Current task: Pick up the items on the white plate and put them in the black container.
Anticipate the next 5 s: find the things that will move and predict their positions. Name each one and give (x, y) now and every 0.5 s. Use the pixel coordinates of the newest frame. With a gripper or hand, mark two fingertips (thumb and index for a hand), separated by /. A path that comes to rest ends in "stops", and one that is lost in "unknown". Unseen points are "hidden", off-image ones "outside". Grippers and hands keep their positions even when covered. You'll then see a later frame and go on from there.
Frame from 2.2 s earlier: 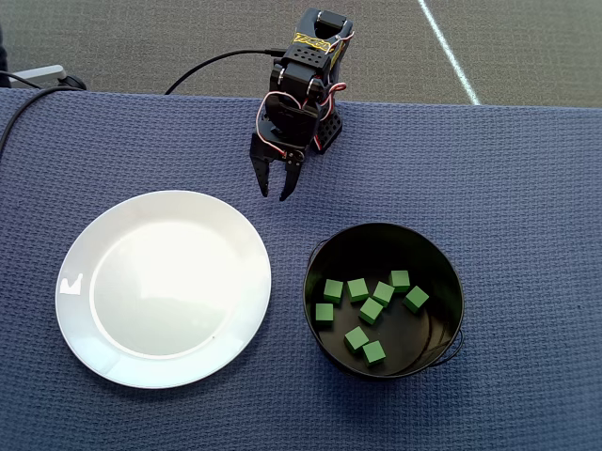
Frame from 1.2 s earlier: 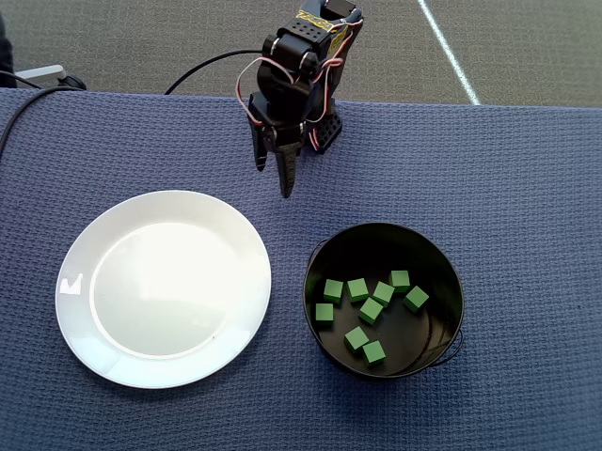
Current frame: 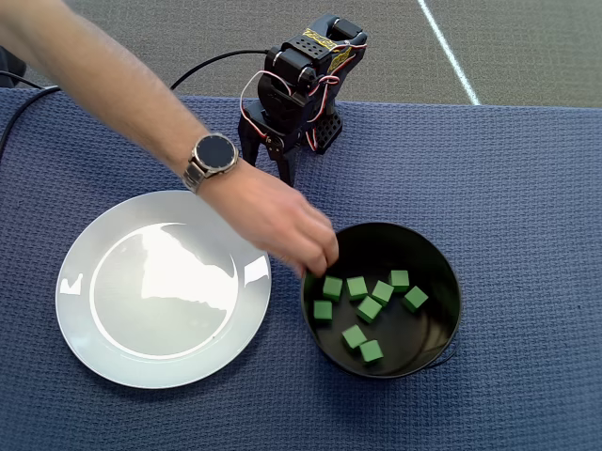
black container: (381, 300) (129, 296) (139, 268) (230, 262) (370, 291) (391, 312) stops
green cube: (399, 280) hidden hidden hidden (205, 233) stops
green cube: (382, 293) hidden hidden hidden (217, 256) stops
green cube: (415, 299) hidden hidden hidden (224, 293) stops
green cube: (332, 288) hidden hidden hidden (133, 240) (133, 240) hidden hidden (154, 228) stops
green cube: (357, 288) hidden hidden hidden (140, 256) (147, 258) (166, 265) stops
green cube: (371, 352) hidden hidden (194, 325) stops
green cube: (369, 309) hidden hidden hidden (178, 309) (178, 309) (178, 309) (172, 308) stops
green cube: (323, 311) hidden hidden hidden (108, 256) stops
green cube: (354, 337) hidden hidden hidden (121, 320) stops
black robot gripper: (250, 180)/(287, 199) (254, 182)/(289, 202) (254, 182)/(289, 202) (254, 182)/(289, 202) (254, 183)/(288, 203) (254, 183)/(287, 204) (254, 183)/(286, 203) (255, 183)/(288, 202) (251, 185)/(282, 204) (250, 167)/(269, 191) (211, 165)/(193, 191)
human hand: (302, 277)/(318, 274) (120, 211)/(143, 219) (97, 185)/(142, 200) (160, 201)/(201, 212) (222, 253)/(246, 255) (150, 271)/(180, 273) (168, 301)/(189, 295) outside outside outside outside

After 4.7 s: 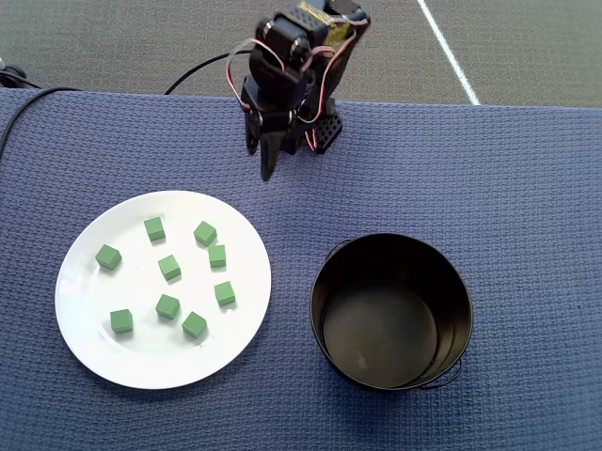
green cube: (205, 233) (205, 233) (205, 233) (206, 234) (206, 231) (254, 236) (355, 282) (374, 311) (371, 316) stops
black robot gripper: (251, 154)/(265, 180) (184, 173)/(145, 198) (205, 203)/(174, 230) (213, 220)/(190, 243) (213, 223)/(194, 241) (257, 227)/(254, 242) (349, 273)/(364, 290) (366, 294)/(401, 306) (278, 247)/(289, 271) (233, 221)/(238, 251) (222, 228)/(228, 258)

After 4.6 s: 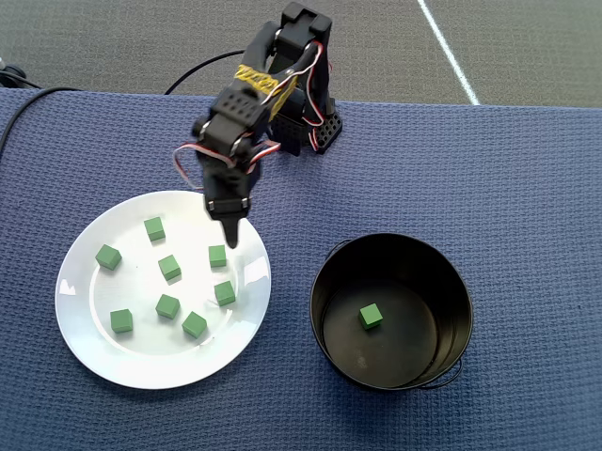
green cube: (371, 317) (371, 317) (371, 317) (371, 317) (371, 317) (378, 308) (383, 304) stops
green cube: (217, 256) (217, 256) (217, 256) (262, 270) (317, 289) (345, 340) (339, 349) stops
green cube: (224, 293) (224, 293) (224, 293) (224, 293) (224, 293) (224, 293) (224, 293) (224, 293) (224, 293) (223, 292) (352, 263)
black robot gripper: (227, 218)/(232, 248) (220, 231)/(226, 260) (214, 244)/(220, 273) (256, 259)/(268, 286) (311, 276)/(330, 300) (360, 290)/(400, 316) (241, 269)/(259, 300) (215, 270)/(227, 304) (220, 281)/(237, 314) (219, 283)/(234, 304) (342, 248)/(372, 256)

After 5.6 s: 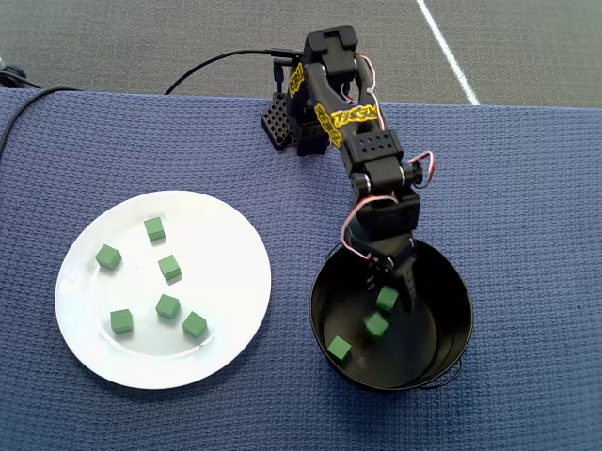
green cube: (376, 326) (375, 339) stops
green cube: (154, 228) (154, 228) (154, 228) (154, 228) (154, 228) (163, 224) (214, 237) (376, 322) (391, 349) stops
green cube: (169, 267) (169, 267) (169, 267) (169, 267) (169, 267) (169, 267) (169, 267) (169, 267) (169, 267) (169, 267) (186, 264)
black robot gripper: (371, 288)/(410, 312) (192, 179)/(181, 216) (188, 169)/(140, 177) (182, 195)/(133, 205) (178, 216)/(132, 228) (181, 218)/(146, 231) (222, 230)/(207, 246) (345, 291)/(362, 315) (231, 243)/(251, 270) (160, 243)/(183, 271) (179, 248)/(199, 273)

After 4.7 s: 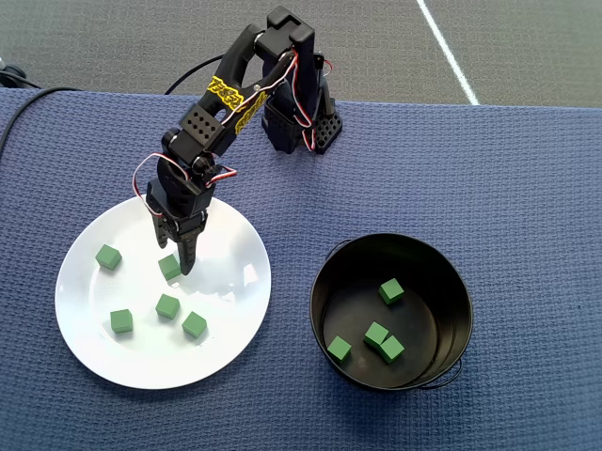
green cube: (169, 267) (196, 262) (223, 257) (276, 272) (345, 299) (401, 320) stops
green cube: (194, 325) (194, 325) (194, 325) (194, 325) (194, 325) (194, 325) (194, 325) (196, 323) (196, 313) (320, 285) (399, 284)
black robot gripper: (163, 247)/(185, 274) (191, 248)/(208, 272) (218, 249)/(231, 270) (229, 244)/(238, 266) (228, 234)/(235, 260) (213, 238)/(213, 269) (177, 285)/(163, 322) (196, 306)/(188, 334) (200, 305)/(196, 323) (315, 276)/(332, 291) (391, 273)/(420, 284)

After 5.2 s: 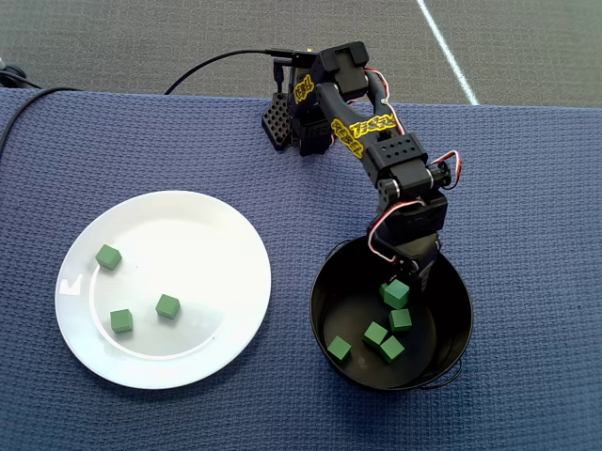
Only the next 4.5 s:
green cube: (396, 294) (366, 298) (360, 299) stops
green cube: (167, 306) (167, 306) (167, 306) (170, 304) (173, 302) (179, 299) (193, 295) (207, 292) (333, 278) (381, 300)
black robot gripper: (389, 283)/(419, 290) (387, 266)/(429, 284) (207, 182)/(194, 220) (163, 200)/(139, 240) (165, 247)/(145, 284) (170, 285)/(154, 318) (190, 284)/(178, 311) (209, 282)/(202, 304) (325, 270)/(337, 291) (361, 278)/(386, 312)

